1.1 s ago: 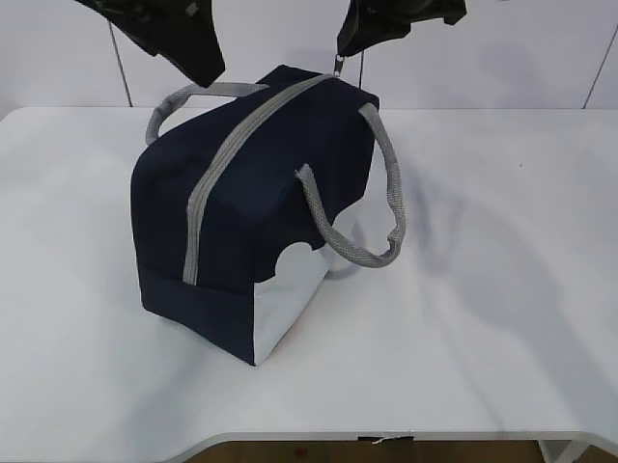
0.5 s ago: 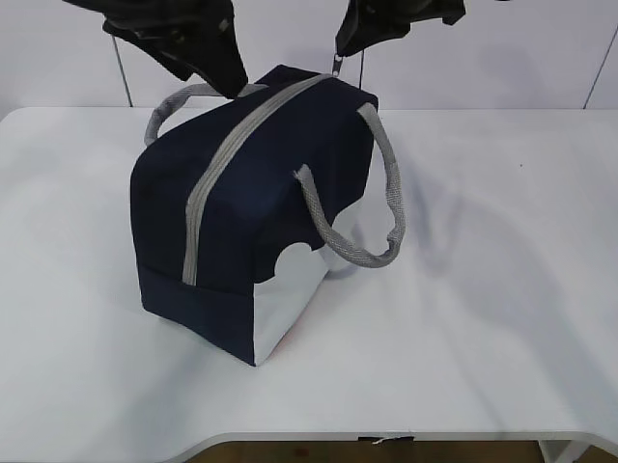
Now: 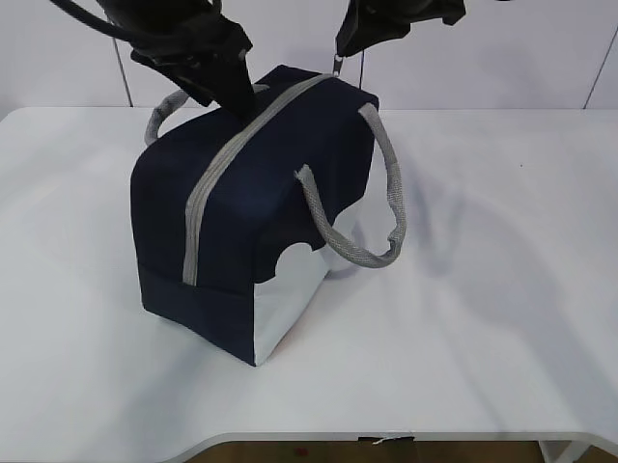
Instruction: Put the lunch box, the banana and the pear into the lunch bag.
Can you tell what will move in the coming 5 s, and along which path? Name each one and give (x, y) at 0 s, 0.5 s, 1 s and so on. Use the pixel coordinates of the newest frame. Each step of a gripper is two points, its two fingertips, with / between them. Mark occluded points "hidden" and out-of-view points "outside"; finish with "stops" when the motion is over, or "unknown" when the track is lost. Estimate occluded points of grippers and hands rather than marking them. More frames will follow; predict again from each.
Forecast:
navy and white lunch bag: (253, 206) (252, 210) (246, 208) (243, 208) (239, 207) (237, 208) (234, 209) stops
robot's left gripper: (227, 97)/(258, 109) (239, 136)/(259, 143) (245, 135)/(246, 135) (231, 115)/(231, 115) (227, 110)/(227, 111) (225, 108)/(225, 108) (222, 114)/(222, 114) (205, 110)/(228, 122) (180, 69)/(219, 85) (141, 0)/(185, 11) outside
robot's right gripper: (344, 46)/(344, 46) (344, 46)/(344, 46) (343, 51)/(344, 51) (340, 101)/(341, 101) (352, 122)/(352, 122) (346, 144)/(347, 144) (346, 148)/(350, 148) (333, 104)/(368, 108) (352, 49)/(389, 52) (421, 68)/(466, 66) (553, 114)/(607, 105)

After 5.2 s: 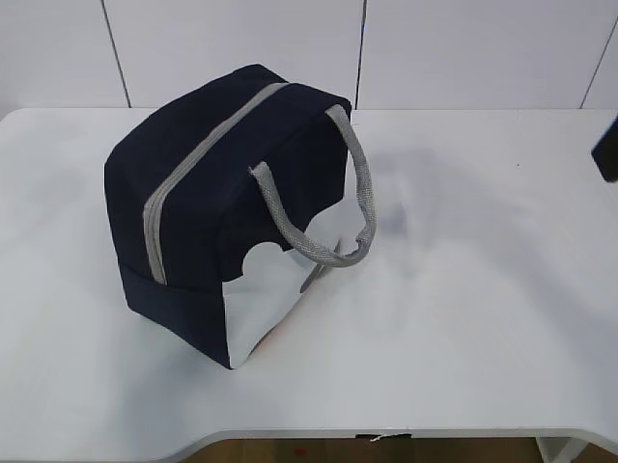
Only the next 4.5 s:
robot's right gripper: (604, 161)/outside outside outside stops

